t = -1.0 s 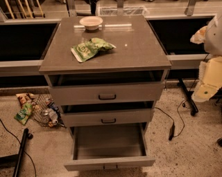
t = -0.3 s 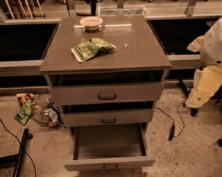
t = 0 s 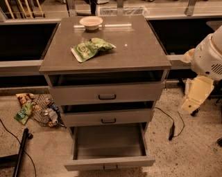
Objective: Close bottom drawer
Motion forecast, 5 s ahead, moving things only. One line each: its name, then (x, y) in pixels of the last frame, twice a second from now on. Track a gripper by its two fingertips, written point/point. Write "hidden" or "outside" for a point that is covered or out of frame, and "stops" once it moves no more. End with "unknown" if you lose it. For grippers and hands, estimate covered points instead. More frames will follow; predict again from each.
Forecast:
robot gripper with yellow fingers: (184, 113)/(180, 110) (177, 122)/(174, 118) (165, 137)/(162, 133) (150, 152)/(148, 148) (144, 158)/(141, 154) (140, 161)/(138, 157) (137, 166)/(135, 162) (134, 171)/(132, 167) (133, 173)/(131, 169) (135, 175)/(133, 173) (137, 176)/(135, 176)

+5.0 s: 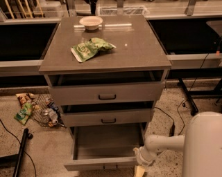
gray drawer with black handle: (110, 147) (110, 147) (110, 147) (110, 146) (109, 143) (109, 140) (109, 139) (109, 139) (109, 139) (108, 135) (108, 132)
robot gripper with yellow fingers: (137, 176)/(135, 176) (138, 176)/(136, 175) (139, 174)/(136, 172) (140, 174)/(137, 171) (140, 175)/(138, 174) (140, 176)/(138, 176) (139, 174)/(137, 173) (138, 168)/(135, 166) (137, 158)/(135, 156) (137, 152)/(134, 149) (136, 149)/(134, 147)

